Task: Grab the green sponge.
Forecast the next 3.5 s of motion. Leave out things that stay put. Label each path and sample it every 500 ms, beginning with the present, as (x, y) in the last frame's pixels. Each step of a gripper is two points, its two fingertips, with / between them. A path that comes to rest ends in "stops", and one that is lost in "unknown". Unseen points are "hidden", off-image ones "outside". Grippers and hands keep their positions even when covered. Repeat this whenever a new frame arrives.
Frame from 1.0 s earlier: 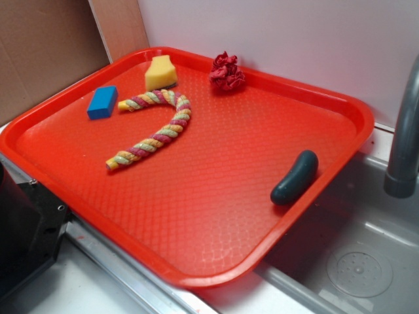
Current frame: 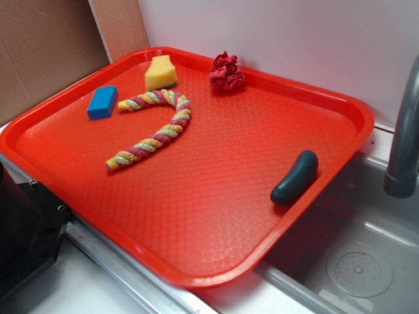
yellow sponge with green scouring side: (161, 73) (161, 73) (161, 73) (166, 70) (161, 70) (150, 64) (129, 33) (102, 9)
robot's right gripper: outside (90, 32)/(139, 23) (118, 59)/(161, 51) (145, 75)/(184, 68) (157, 81)/(183, 77) (151, 73)/(169, 71) (138, 48)/(156, 45) (116, 24)/(136, 22)

